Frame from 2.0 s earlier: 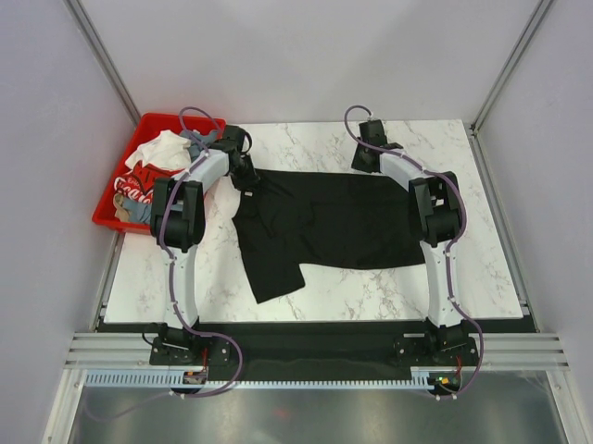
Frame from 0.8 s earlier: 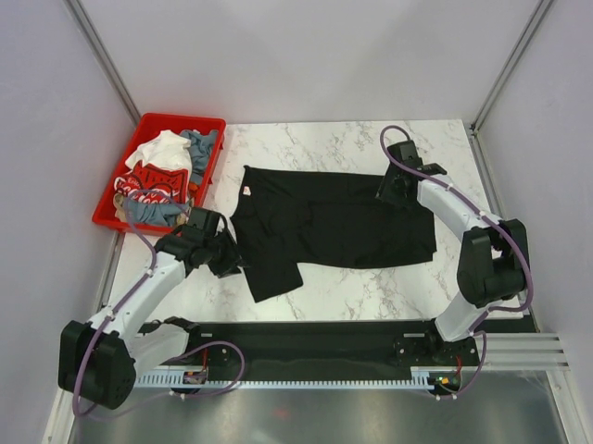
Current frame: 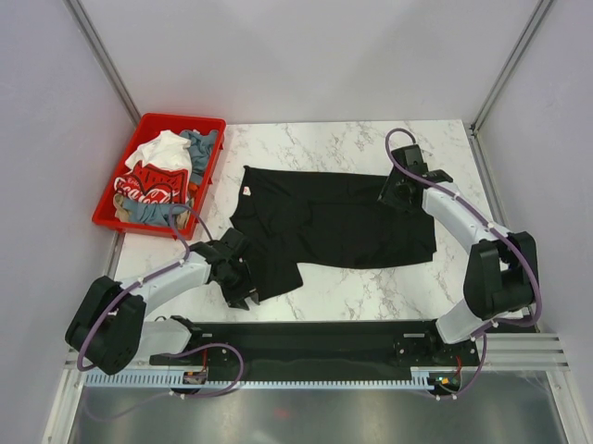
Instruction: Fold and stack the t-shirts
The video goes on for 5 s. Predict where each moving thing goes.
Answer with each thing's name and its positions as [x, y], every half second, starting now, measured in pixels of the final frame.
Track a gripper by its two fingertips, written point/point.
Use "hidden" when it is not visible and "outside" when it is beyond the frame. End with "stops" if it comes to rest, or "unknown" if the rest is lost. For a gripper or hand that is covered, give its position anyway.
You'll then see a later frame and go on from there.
robot's left gripper: [249, 307]/[258, 302] [251, 301]/[260, 297] [249, 306]/[258, 302] [250, 305]/[259, 300] [251, 301]/[260, 297] [251, 304]/[260, 300] [252, 302]/[261, 298] [255, 288]/[263, 284] [247, 246]/[267, 238] [250, 275]/[255, 272] [248, 287]/[255, 283]
robot's right gripper: [384, 201]/[398, 207] [397, 220]/[410, 228] [396, 222]/[410, 230] [396, 222]/[410, 229] [396, 224]/[410, 232] [397, 223]/[411, 231] [398, 223]/[411, 231] stops

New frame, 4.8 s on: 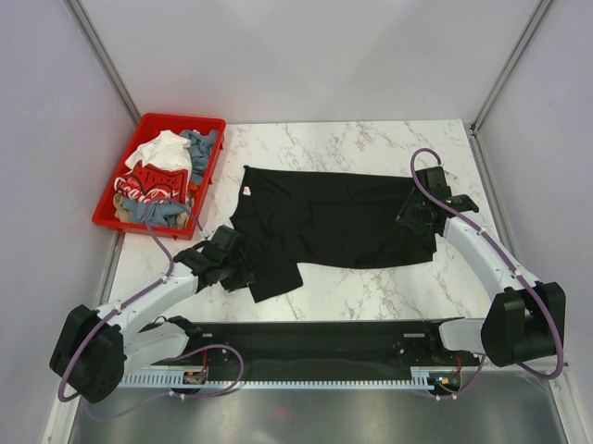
robot's left gripper: [247, 283]/[255, 279] [249, 291]/[256, 287] [254, 291]/[254, 291] [258, 281]/[258, 281] stops
robot's right gripper: [401, 221]/[415, 229] [401, 221]/[415, 229] [404, 225]/[418, 233] [427, 242]/[438, 252] [421, 245]/[430, 254] [424, 248]/[426, 250] [430, 249]/[430, 249] [424, 247]/[429, 252] [416, 238]/[422, 244] [416, 240]/[420, 244] [419, 243]/[420, 243]

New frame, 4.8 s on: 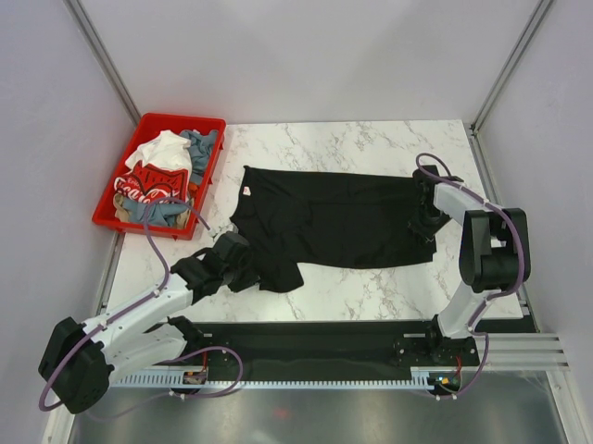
black t-shirt: [327, 222] [327, 222] [330, 222] [331, 223] [331, 224] [331, 225] [333, 227] [333, 228] [339, 226] stops
robot's left gripper: [260, 279]/[260, 279] [260, 278]/[260, 278] [262, 278]/[262, 278] [265, 268]/[265, 268] [261, 279]/[261, 279] [261, 278]/[261, 278] [261, 279]/[261, 279] [260, 278]/[260, 278] [270, 250]/[270, 250] stops
robot's right gripper: [417, 241]/[421, 244] [426, 243]/[426, 243] [436, 266]/[436, 266] [431, 274]/[433, 275] [429, 274]/[435, 280] [429, 269]/[436, 276] [436, 281]/[437, 282] [439, 278]/[439, 278] [439, 253]/[439, 253] [430, 269]/[435, 274] [435, 275]/[435, 275]

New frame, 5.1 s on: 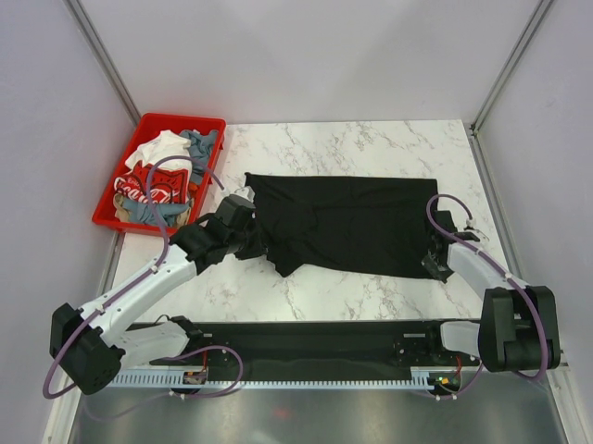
black t-shirt: [341, 224] [340, 217] [339, 210] [339, 208] [339, 207] [339, 206] [339, 206] [339, 206] [341, 208] stops
robot's left gripper: [269, 249]/[269, 249] [265, 232]/[265, 232] [263, 195]/[263, 195] [262, 190]/[262, 190] [265, 186]/[265, 186] [260, 187]/[260, 187] [260, 183]/[263, 182] [263, 192]/[270, 190] [261, 225]/[268, 224] [258, 232]/[264, 230] [256, 233]/[262, 231]
robot's right gripper: [436, 275]/[436, 275] [437, 249]/[437, 249] [432, 222]/[432, 222] [430, 209]/[430, 209] [431, 210]/[431, 210] [430, 208]/[430, 208] [429, 202]/[434, 205] [430, 214]/[435, 217] [438, 237]/[438, 237] [436, 227]/[443, 230] [432, 220]/[439, 224]

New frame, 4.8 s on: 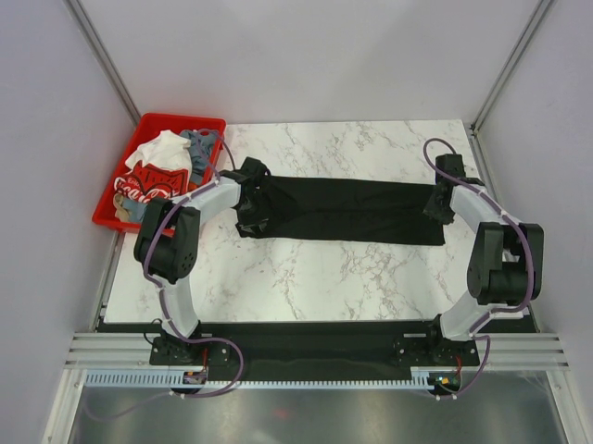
robot's left gripper: [256, 232]/[262, 230] [256, 233]/[262, 231] [256, 233]/[262, 231] [256, 233]/[262, 231] [256, 233]/[262, 231] [256, 233]/[262, 231] [256, 233]/[262, 231] [256, 233]/[262, 231] [256, 233]/[262, 232] [257, 223]/[267, 220] [230, 214]/[238, 208]
robot's right gripper: [432, 218]/[439, 221] [434, 227]/[441, 230] [439, 233]/[439, 233] [439, 236]/[439, 236] [440, 236]/[440, 236] [439, 236]/[442, 237] [440, 238]/[440, 238] [444, 245]/[444, 245] [449, 253]/[449, 253] [423, 209]/[431, 212] [304, 208]/[312, 204]

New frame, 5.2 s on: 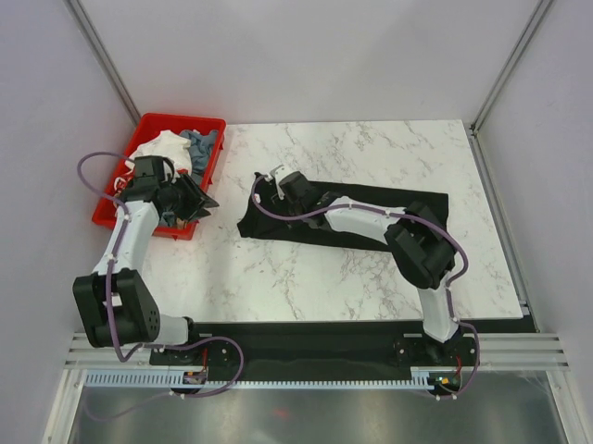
robot's left gripper: [210, 212]/[218, 204] [206, 208]/[213, 201] [206, 209]/[213, 201] [211, 216]/[218, 209] [243, 225]/[248, 220] [254, 229]/[258, 225] [253, 233]/[256, 230] [250, 232]/[250, 231] [249, 232]/[249, 232] [249, 232]/[249, 232] [244, 234]/[246, 233]
robot's right gripper: [287, 217]/[294, 212] [282, 222]/[289, 215] [292, 213]/[292, 213] [291, 213]/[291, 213] [290, 213]/[290, 213] [289, 212]/[289, 212] [292, 211]/[294, 209] [290, 211]/[294, 207] [294, 205]/[295, 204] [304, 191]/[304, 191] [309, 188]/[313, 186]

